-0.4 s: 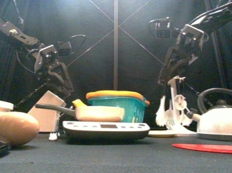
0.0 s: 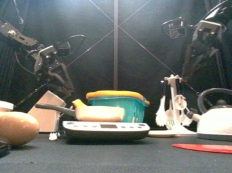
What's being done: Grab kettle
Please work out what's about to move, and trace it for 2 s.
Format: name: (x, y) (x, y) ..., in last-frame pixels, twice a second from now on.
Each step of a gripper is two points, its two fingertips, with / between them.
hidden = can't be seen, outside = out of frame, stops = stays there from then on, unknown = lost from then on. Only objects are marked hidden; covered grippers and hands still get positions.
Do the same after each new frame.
white kettle: (217, 119) (217, 119) (214, 116) (212, 112) (210, 110)
right gripper: (182, 81)/(186, 82) (217, 92)/(230, 90) (214, 90)/(224, 88) (212, 88)/(219, 87) (210, 86)/(214, 85)

